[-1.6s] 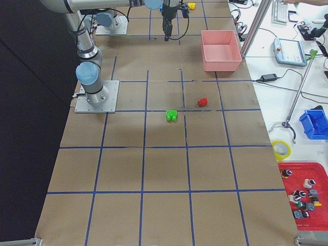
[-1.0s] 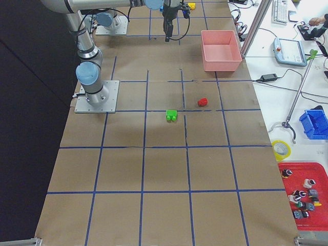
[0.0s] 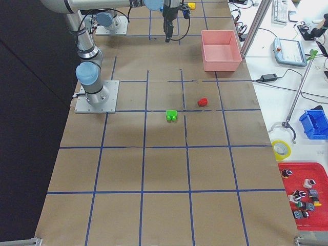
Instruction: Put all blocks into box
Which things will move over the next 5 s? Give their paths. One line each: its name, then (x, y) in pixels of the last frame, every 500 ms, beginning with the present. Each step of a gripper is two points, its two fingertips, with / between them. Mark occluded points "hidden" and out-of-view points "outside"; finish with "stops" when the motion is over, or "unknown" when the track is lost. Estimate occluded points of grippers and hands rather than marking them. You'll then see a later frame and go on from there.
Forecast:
robot's left gripper: outside outside outside outside outside outside outside/(167, 3) (174, 5)/(169, 10) (172, 8)/(167, 13) (170, 9)/(165, 13) (170, 10)/(164, 14)
robot's right gripper: (166, 33)/(167, 43) (167, 36)/(168, 46) (172, 52)/(175, 63) (173, 78)/(175, 90) (169, 90)/(169, 103) (169, 97)/(169, 109) (172, 107)/(171, 119) (171, 109)/(170, 120) (169, 109)/(167, 121) stops

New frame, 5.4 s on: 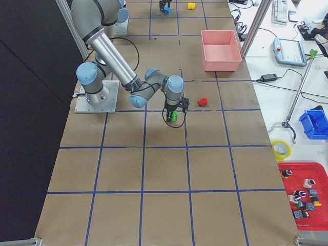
green block: (172, 115) (171, 114) (185, 90) (200, 65) (207, 53) (208, 52) stops
blue block: (165, 10) (165, 10) (166, 6) (168, 3) hidden hidden hidden hidden hidden hidden (215, 36)
robot's left gripper: (170, 10)/(164, 14) (169, 11)/(164, 15) (169, 12)/(165, 14) (170, 7)/(166, 10) outside outside outside outside/(208, 0) (216, 14)/(217, 18) (217, 30)/(218, 35) (218, 31)/(220, 37)
robot's right gripper: (169, 114)/(167, 122) (167, 112)/(166, 120) (179, 102)/(179, 110) (197, 69)/(198, 77) (210, 43)/(211, 50) (211, 38)/(212, 45) (212, 35)/(214, 45) (207, 38)/(209, 48) (195, 58)/(198, 68) (197, 81)/(201, 93) (202, 90)/(207, 101)

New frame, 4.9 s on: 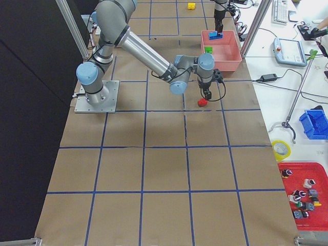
red block: (202, 102) (202, 102) (202, 102) (202, 102) (202, 102) (202, 88) (202, 74) hidden hidden hidden hidden
blue block: (215, 35) (214, 38) (214, 41) (213, 44) (213, 44) hidden hidden hidden (213, 44) stops
yellow block: (191, 6) (191, 6) (191, 6) (191, 6) (191, 6) (191, 6) (191, 6) (191, 6) (191, 6) (196, 5) (203, 3)
robot's left gripper: (217, 32)/(219, 37) (219, 22)/(222, 29) outside/(219, 6) outside outside outside/(195, 3) (192, 5)/(192, 9) (192, 6)/(192, 11) (192, 8)/(191, 12) (193, 5)/(193, 9) outside
robot's right gripper: (201, 88)/(207, 99) (202, 91)/(208, 102) (201, 94)/(206, 105) (200, 96)/(204, 106) (201, 100)/(202, 104) (202, 93)/(204, 98) (202, 69)/(203, 74) (208, 41)/(208, 46) (218, 35)/(218, 40) (218, 30)/(217, 42) (212, 30)/(213, 42)

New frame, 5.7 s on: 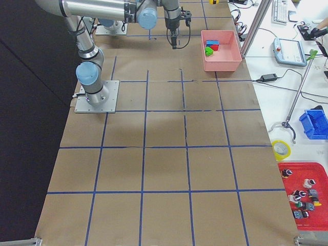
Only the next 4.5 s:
yellow block: (214, 1) (215, 17) (217, 34) (222, 43) (226, 50) stops
robot's left gripper: (214, 3)/(215, 7) (216, 23)/(218, 28) (217, 35)/(219, 40) (219, 30)/(222, 37) (215, 11)/(217, 17) outside/(198, 4) outside outside stops
robot's right gripper: (173, 39)/(174, 50) (162, 45)/(162, 54) (163, 37)/(162, 47) stops

